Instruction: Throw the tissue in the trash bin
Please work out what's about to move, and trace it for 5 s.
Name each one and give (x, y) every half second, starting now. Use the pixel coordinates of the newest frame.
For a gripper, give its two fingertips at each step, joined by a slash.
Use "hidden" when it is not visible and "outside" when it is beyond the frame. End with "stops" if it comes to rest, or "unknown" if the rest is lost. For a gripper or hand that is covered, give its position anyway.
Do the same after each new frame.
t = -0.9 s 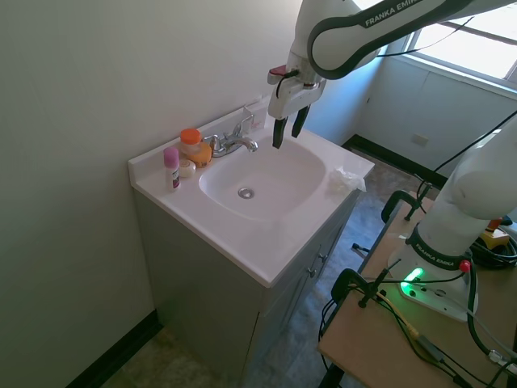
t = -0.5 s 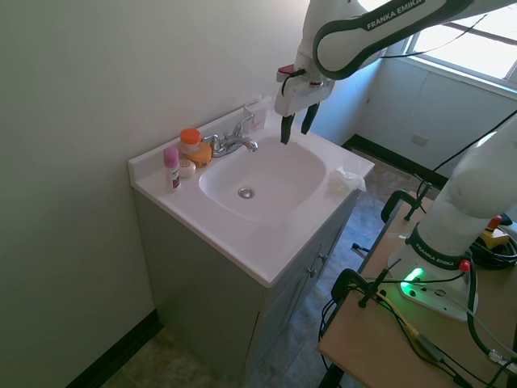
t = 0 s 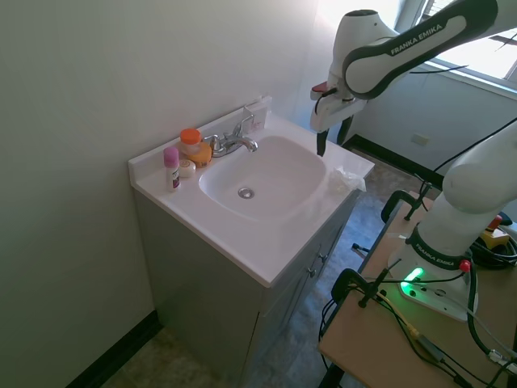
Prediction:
crumpled white tissue: (347, 179) (347, 179) (348, 181) (348, 180) (345, 179) (340, 175) (337, 138) (339, 98) (332, 116) (326, 130) hidden
gripper: (340, 142)/(323, 152) (349, 152)/(333, 164) (349, 167)/(334, 179) (347, 169)/(332, 181) (341, 172)/(331, 179) (337, 174)/(330, 179) (328, 143)/(328, 143) (335, 88)/(335, 88) (335, 109)/(335, 109) (319, 128)/(319, 128) (319, 131)/(316, 130)

